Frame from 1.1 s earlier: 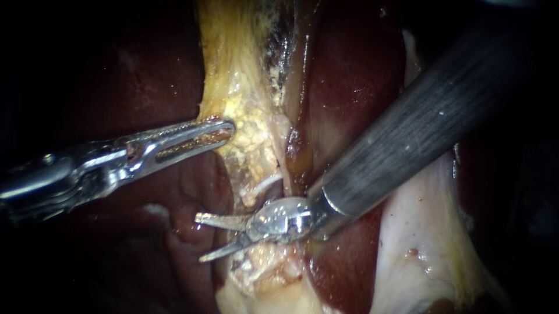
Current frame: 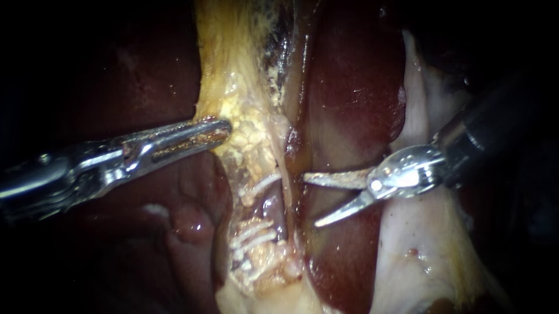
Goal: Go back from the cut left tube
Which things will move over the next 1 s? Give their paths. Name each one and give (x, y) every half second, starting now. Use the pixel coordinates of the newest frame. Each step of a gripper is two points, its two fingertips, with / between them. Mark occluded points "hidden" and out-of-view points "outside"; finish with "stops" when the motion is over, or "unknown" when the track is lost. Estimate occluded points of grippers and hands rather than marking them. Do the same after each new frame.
yellowish gallbladder: (241, 90) (243, 90) (255, 89)
left gripper: (231, 125)/(227, 133) (235, 125)/(231, 134) (253, 121)/(249, 131)
right gripper: (303, 178)/(315, 225) (324, 159)/(337, 208) (325, 156)/(338, 207)

